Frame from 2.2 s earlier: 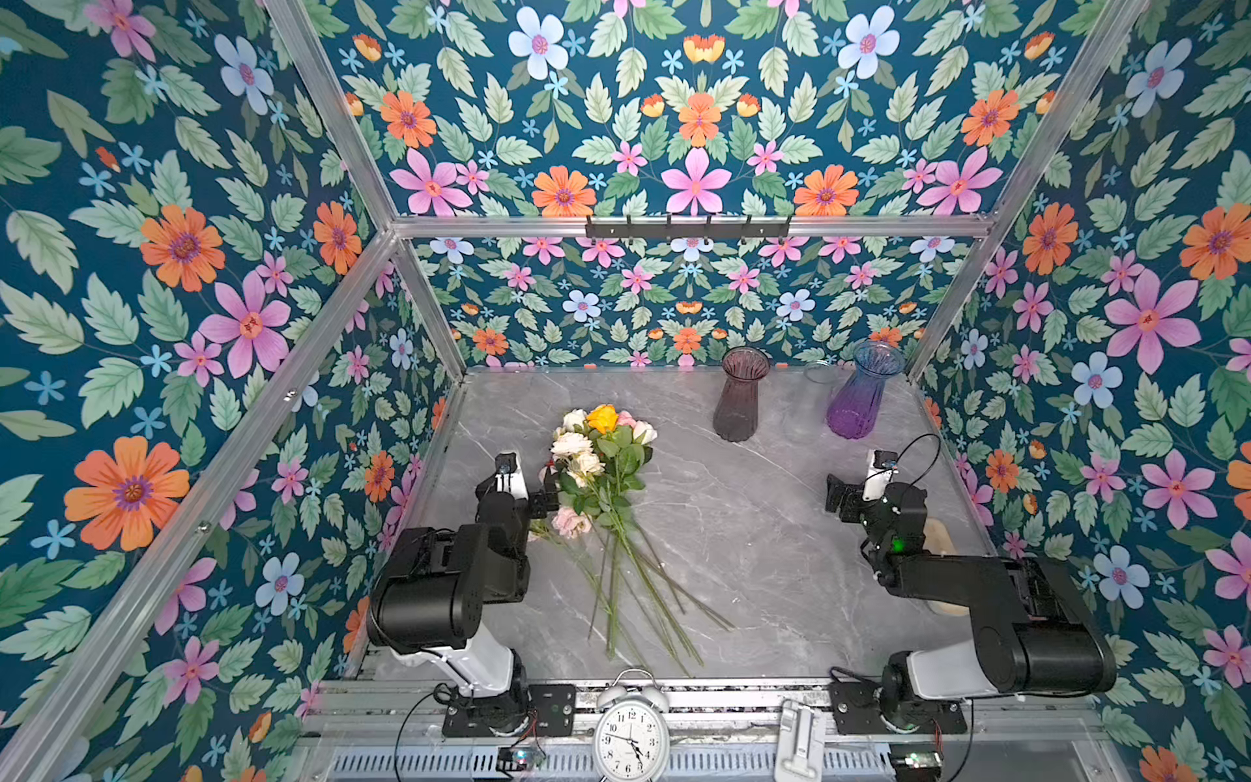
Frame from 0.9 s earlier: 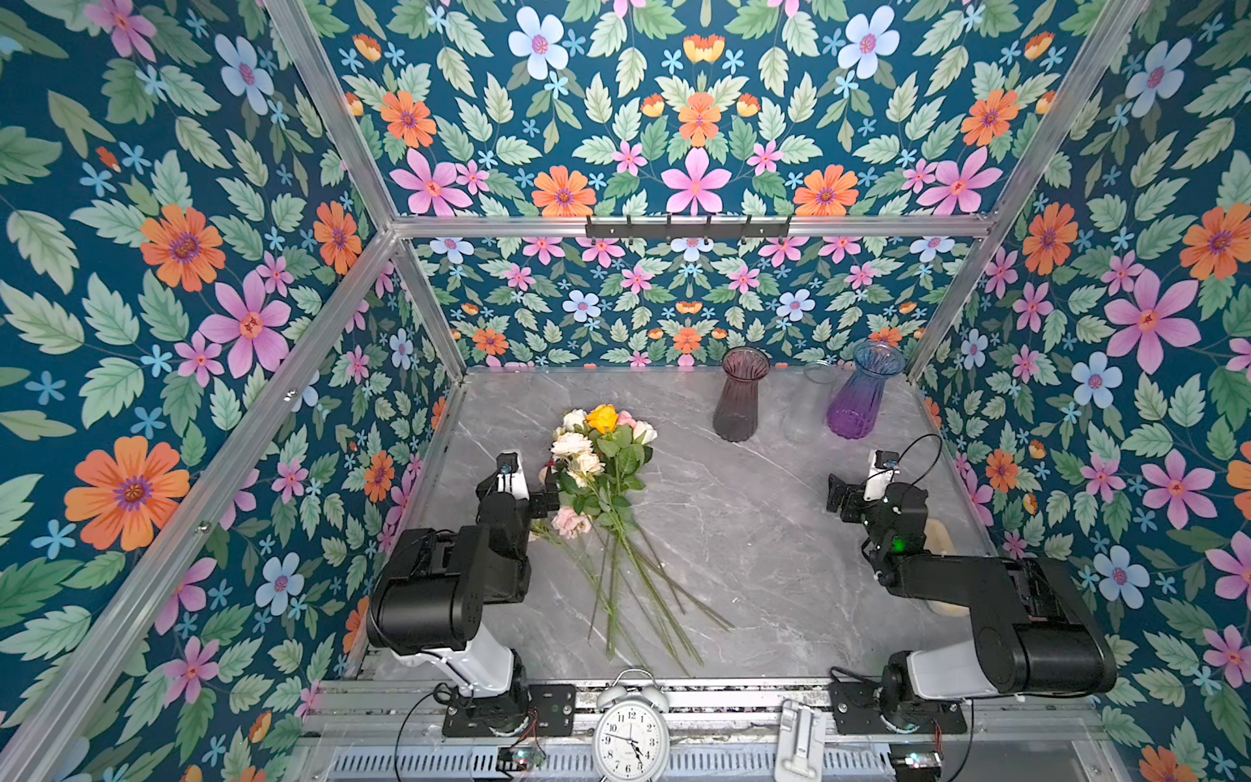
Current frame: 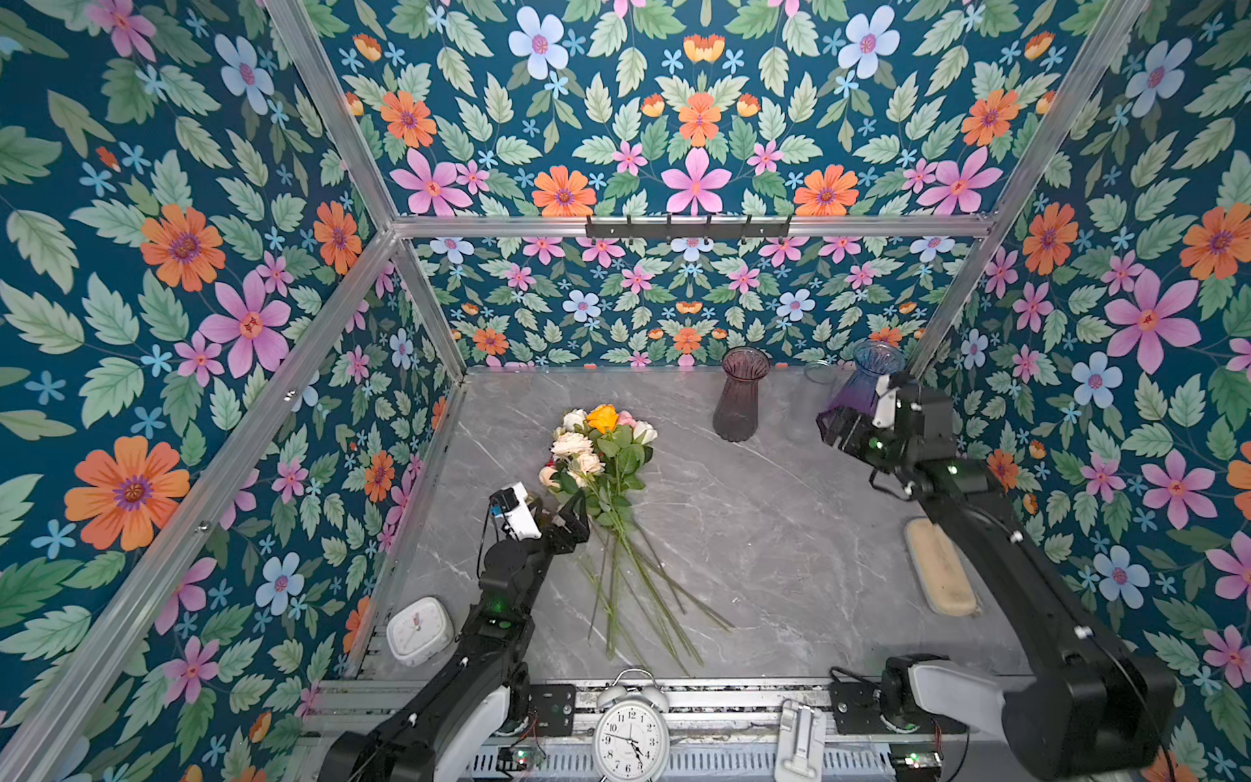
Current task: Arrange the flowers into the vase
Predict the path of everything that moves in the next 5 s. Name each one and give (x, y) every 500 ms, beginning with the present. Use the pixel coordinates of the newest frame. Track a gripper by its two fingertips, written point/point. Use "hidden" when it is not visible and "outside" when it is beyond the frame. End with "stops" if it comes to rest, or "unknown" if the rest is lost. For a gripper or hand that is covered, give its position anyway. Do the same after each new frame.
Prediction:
dark red glass vase: (739, 395) (739, 395) (739, 395) (735, 398) (732, 423) (731, 462) (729, 502) stops
robot's left gripper: (541, 500)/(581, 493) (546, 503)/(583, 497) (531, 496)/(568, 487) (532, 498)/(569, 488) (532, 498)/(569, 488) (538, 500)/(573, 492) (539, 500)/(574, 492) (540, 501)/(574, 493) (541, 501)/(575, 493) (538, 497)/(575, 486) (580, 501)/(607, 494)
robot's right gripper: (824, 416)/(863, 434) (770, 350)/(800, 362) (765, 353)/(788, 360) (761, 368)/(771, 371) (768, 402)/(771, 403) (767, 469)/(770, 470) (756, 483)/(759, 484) (750, 484)/(759, 486) (773, 449)/(809, 453) (821, 514)/(847, 534) (810, 535)/(834, 550)

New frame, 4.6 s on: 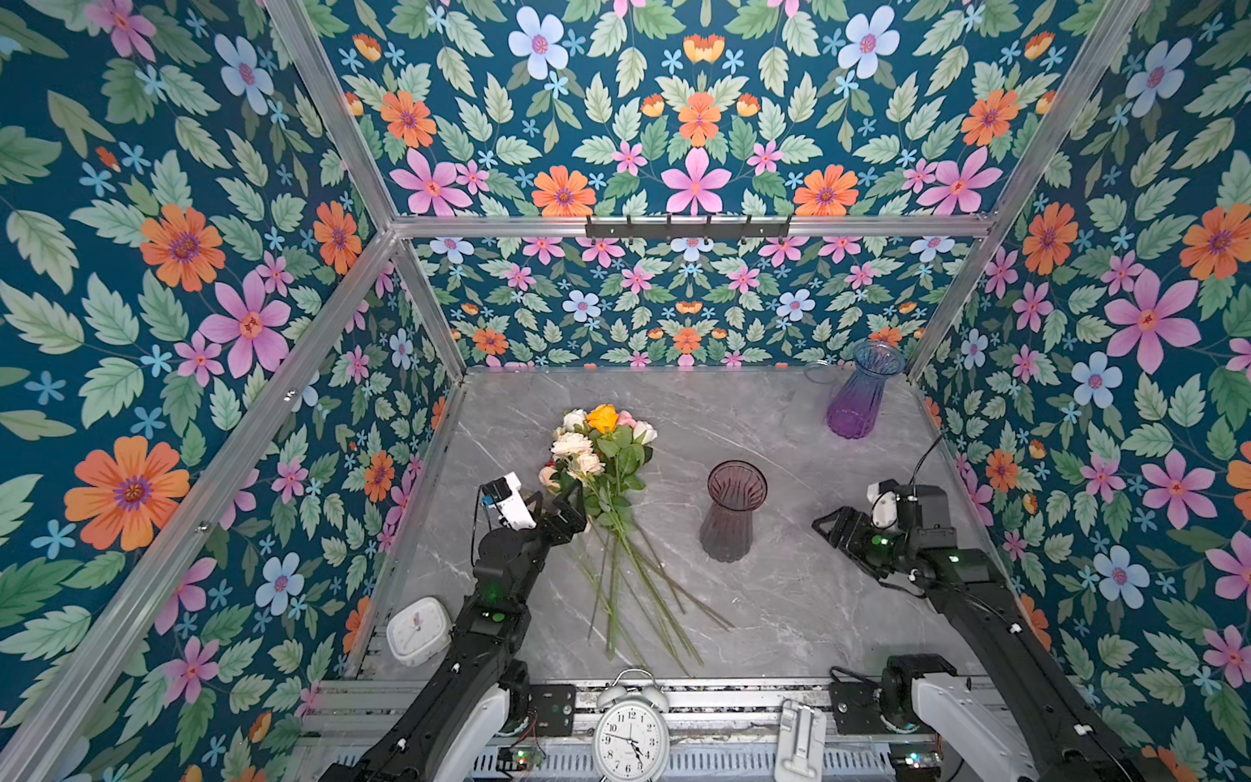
cream double-bloom flower: (608, 512) (608, 512) (608, 512) (608, 512) (612, 510) (612, 484) (600, 399) (620, 309) (656, 289) (692, 334) (739, 403)
robot's left gripper: (542, 494)/(580, 483) (585, 510)/(611, 502) (607, 532)/(629, 525) (618, 532)/(636, 527) (626, 546)/(635, 542) (634, 528)/(635, 528) (631, 459)/(633, 459) (665, 362)/(667, 363) (709, 343)/(710, 344) (704, 379)/(705, 380) (733, 418)/(734, 420)

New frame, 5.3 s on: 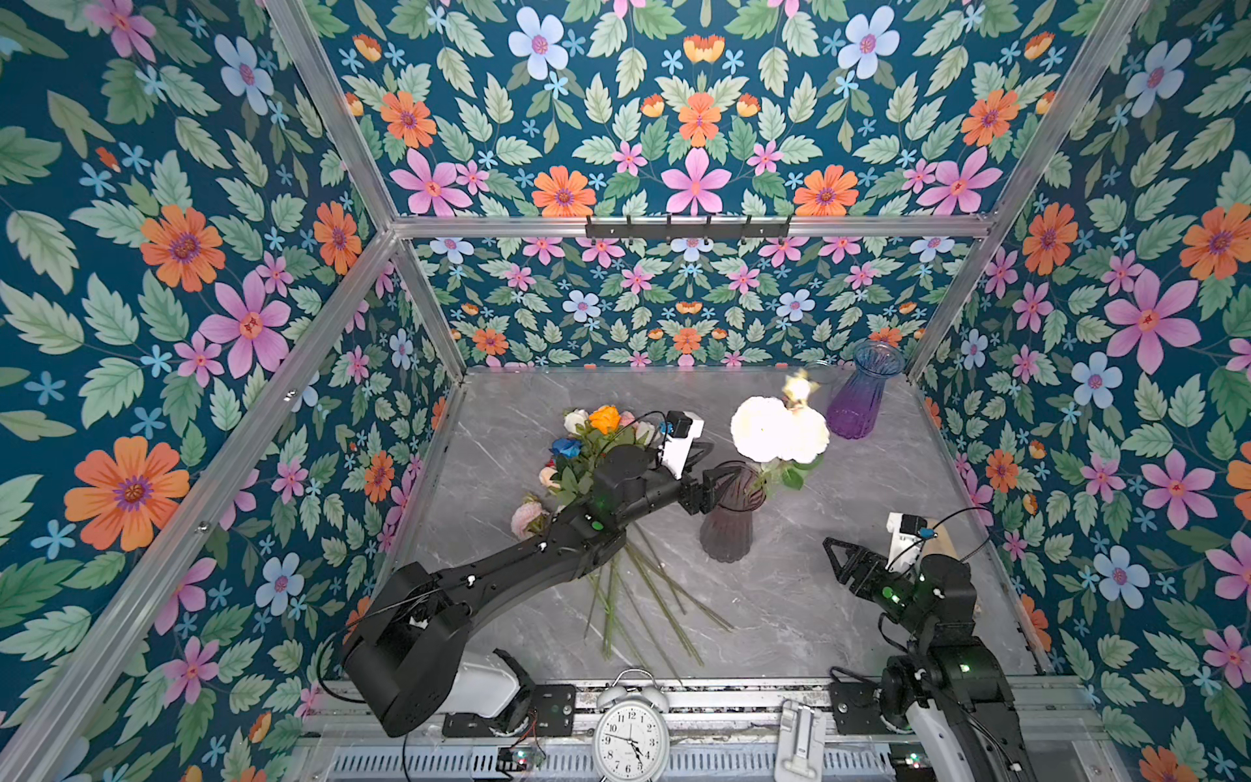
cream double-bloom flower: (770, 450) (775, 506) (766, 519) stops
yellow rose: (612, 500) (612, 500) (612, 500) (612, 500) (615, 497) (624, 466) (632, 407) (640, 368) (653, 330) (669, 295) (680, 289)
robot's left gripper: (715, 447)/(741, 469) (645, 453)/(673, 463) (607, 496)/(634, 496) (620, 501)/(634, 500) (624, 496)/(631, 496) (638, 458)/(639, 458) (640, 427)/(643, 428) (649, 377)/(651, 381) (651, 327)/(652, 328) (663, 292)/(663, 293) (675, 293)/(675, 294)

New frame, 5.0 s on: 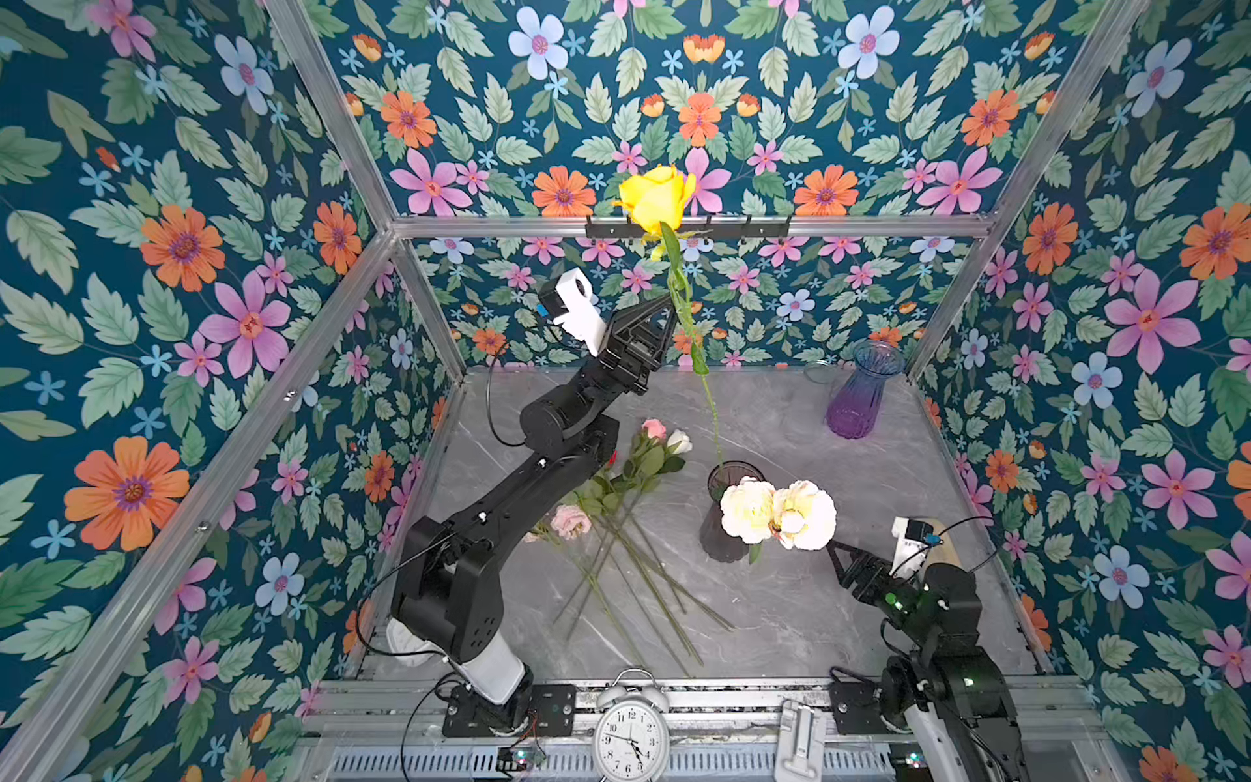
yellow rose: (680, 289) (706, 334) (721, 379) (713, 397) (711, 401) (710, 402) (767, 404) (775, 400) (781, 396) stops
robot's left gripper: (675, 293)/(675, 294) (699, 324)/(699, 324) (704, 350)/(704, 374) (667, 398)/(680, 409) (649, 424)/(679, 433) (700, 410)/(701, 411) (745, 418)/(749, 420) (678, 429)/(700, 437) (619, 429)/(663, 438) (589, 467)/(630, 468) (597, 484)/(627, 483)

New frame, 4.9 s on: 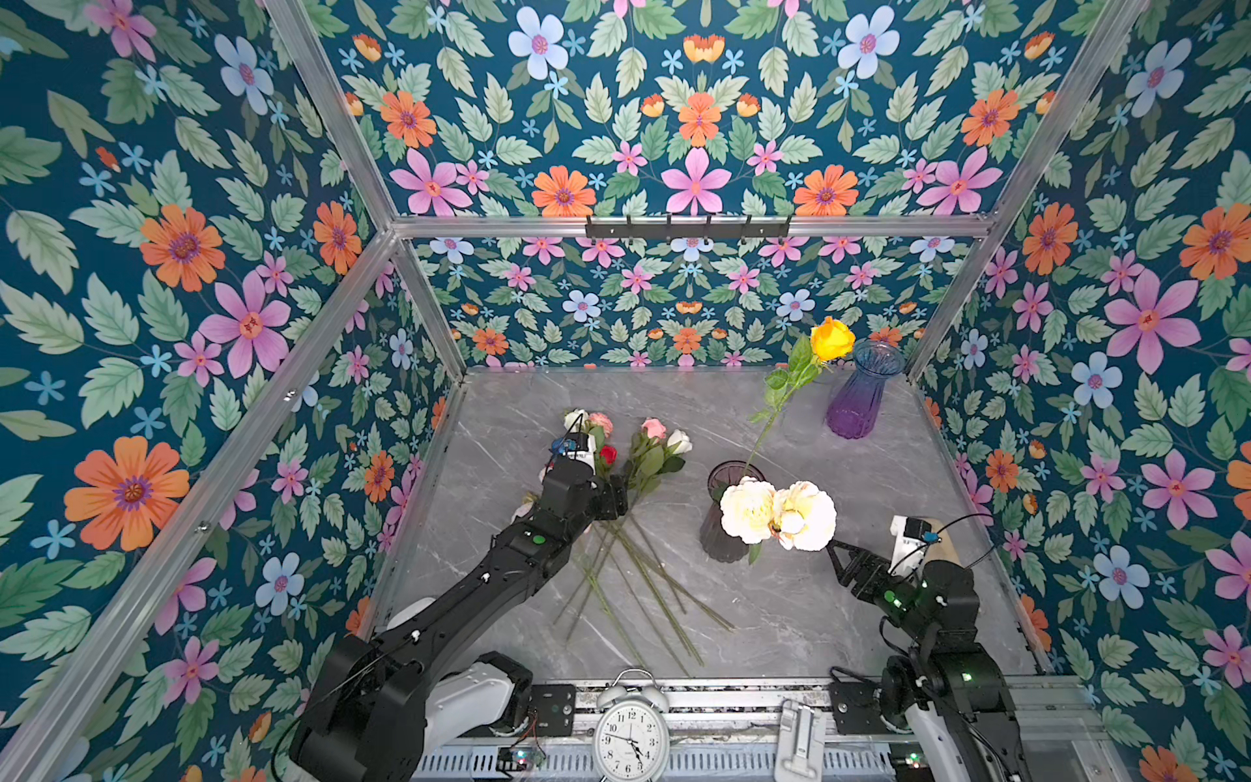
light pink rose: (618, 504) (618, 504) (618, 504) (618, 504) (618, 485) (620, 399) (637, 342) (661, 303) (699, 336) (696, 377) (697, 392)
robot's left gripper: (593, 479)/(627, 478) (610, 491)/(628, 491) (623, 480)/(636, 481) (623, 483)/(633, 484) (630, 467)/(631, 467) (625, 405)/(626, 405) (624, 332)/(625, 333) (674, 334)/(674, 334) (706, 351)/(706, 352) (691, 388)/(698, 393) (645, 415)/(677, 428)

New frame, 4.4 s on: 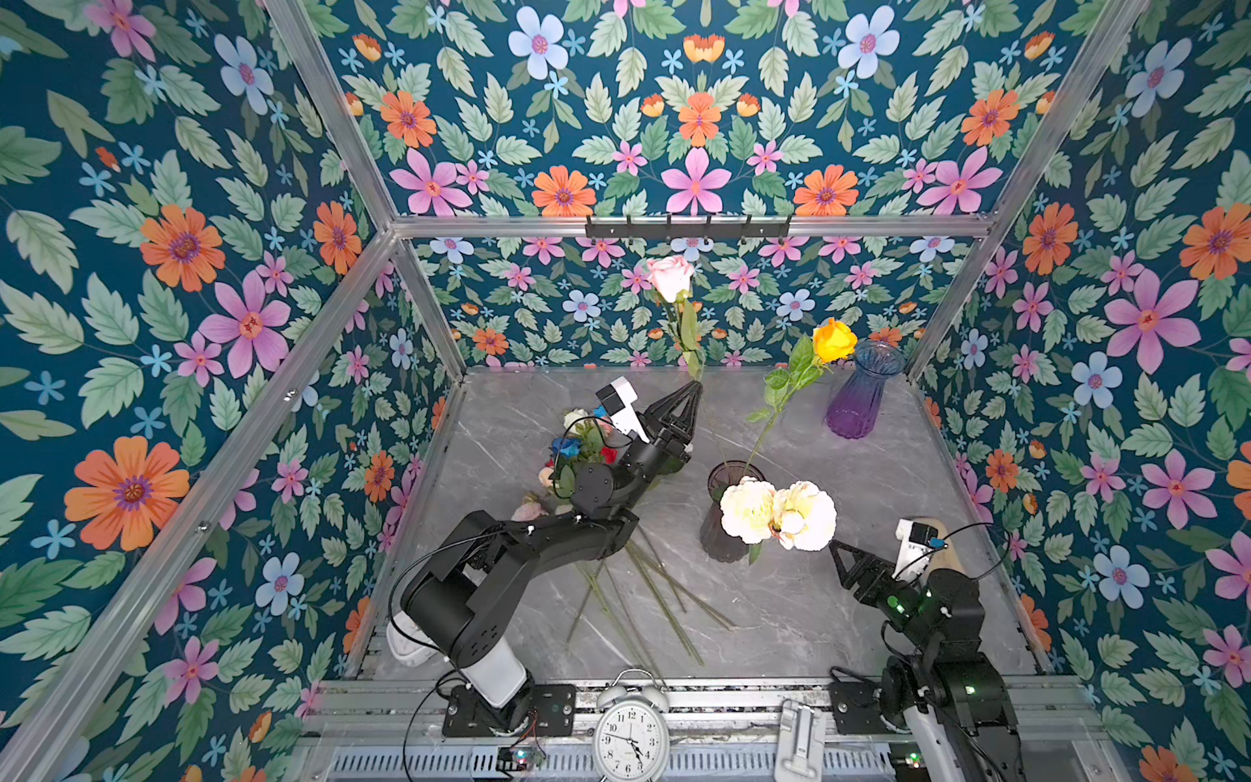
light pink rose: (696, 373) (697, 389) (697, 405) (698, 420) stops
robot's left gripper: (696, 383)/(697, 383) (647, 413)/(677, 427) (655, 422)/(684, 426) (681, 422)/(709, 432) (619, 435)/(648, 435) (613, 466)/(636, 464) (605, 472)/(619, 468) (608, 484)/(619, 480) (616, 480)/(621, 478) (626, 475)/(626, 475) (632, 470)/(633, 469)

